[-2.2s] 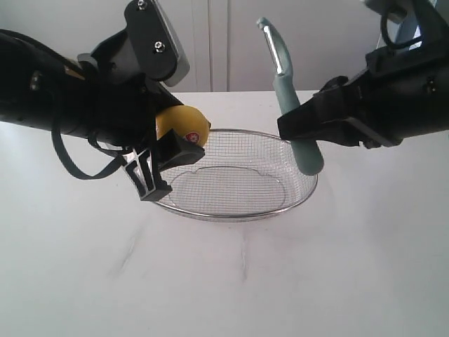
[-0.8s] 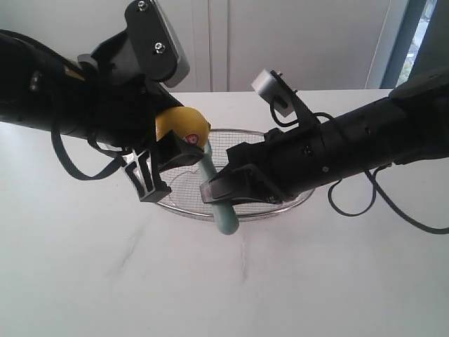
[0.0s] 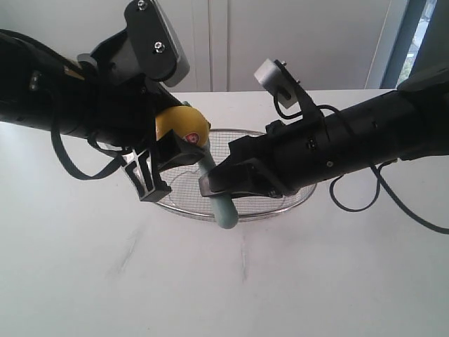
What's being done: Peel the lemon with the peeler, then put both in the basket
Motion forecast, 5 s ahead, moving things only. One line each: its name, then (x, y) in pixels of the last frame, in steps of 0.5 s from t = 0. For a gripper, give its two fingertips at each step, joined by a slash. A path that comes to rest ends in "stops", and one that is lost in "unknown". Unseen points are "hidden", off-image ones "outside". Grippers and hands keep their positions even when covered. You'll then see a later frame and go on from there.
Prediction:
teal peeler: (208, 165) (210, 163) (212, 162) (220, 154) (244, 133) (289, 105) (330, 110) (293, 164) (238, 183) (215, 175) (211, 169)
robot's right gripper: (199, 190)/(212, 192) (201, 187)/(214, 189) (205, 190)/(218, 191) (205, 185)/(219, 187) (229, 166)/(242, 169) (283, 126)/(296, 128) (324, 144)/(341, 145) (282, 188)/(294, 193) (229, 204)/(238, 210) (201, 194)/(210, 201) (200, 189)/(210, 196)

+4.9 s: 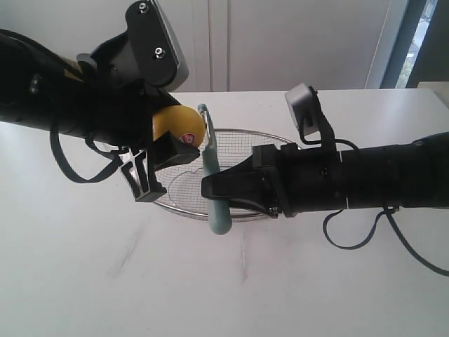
yellow lemon: (179, 128) (179, 128) (179, 128) (178, 132) (177, 134) (177, 135) (177, 135) stops
teal peeler: (212, 169) (210, 166) (223, 151) (270, 115) (306, 89) (296, 100) (287, 111) (276, 127) (268, 143) (267, 152) (267, 159)
robot's left gripper: (176, 110)/(198, 155) (176, 110)/(198, 155) (176, 110)/(198, 155) (176, 112)/(198, 156) (175, 117)/(196, 162) (174, 119)/(196, 163) stops
robot's right gripper: (200, 191)/(210, 198) (198, 188)/(207, 195) (210, 173)/(218, 181) (252, 110)/(258, 119) (300, 137)/(313, 141) (335, 116)/(351, 119) (300, 136)/(316, 133) (276, 152)/(289, 146) (269, 168)/(281, 161) (269, 170)/(281, 163) (269, 181)/(281, 174)

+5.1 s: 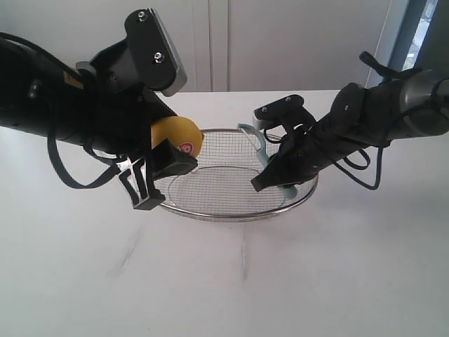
yellow lemon: (176, 138) (176, 138) (176, 138) (176, 138) (180, 122) (186, 103) (185, 116) (184, 143) (183, 161) (183, 171) (188, 173)
teal peeler: (267, 161) (265, 166) (222, 184) (222, 184) (222, 184) (222, 184) (222, 184) (222, 184) (224, 183) (227, 180) (226, 180)
robot's left gripper: (173, 121)/(196, 165) (173, 121)/(196, 165) (173, 121)/(196, 165) (173, 121)/(196, 165) (173, 120)/(196, 163) (192, 76)/(222, 114) (200, 102)/(229, 119) (179, 142)/(207, 159) (180, 160)/(207, 176) (180, 167)/(206, 184) (170, 174)/(203, 192)
robot's right gripper: (268, 182)/(280, 175) (267, 184)/(280, 177) (263, 184)/(283, 173) (272, 112)/(292, 100) (328, 124)/(331, 122) (341, 127)/(341, 127) stops

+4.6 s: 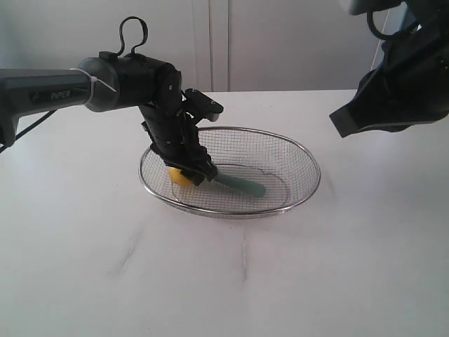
yellow lemon: (183, 171) (190, 174) (196, 177) (203, 180) stops
robot's left gripper: (180, 167)/(206, 184) (168, 173)/(202, 190) (163, 145)/(201, 161) (142, 109)/(149, 113) (75, 110)/(78, 112) outside outside outside outside outside outside

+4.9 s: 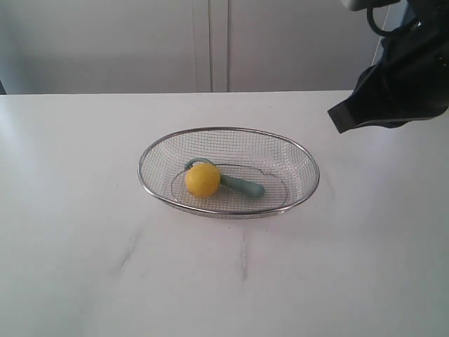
robot's right gripper: (340, 122)/(340, 122) (339, 120)/(339, 120) (339, 120)/(339, 120) (339, 120)/(339, 120) (339, 120)/(339, 120) (339, 120)/(339, 120) (340, 120)/(340, 120) (445, 26)/(445, 26) outside outside outside

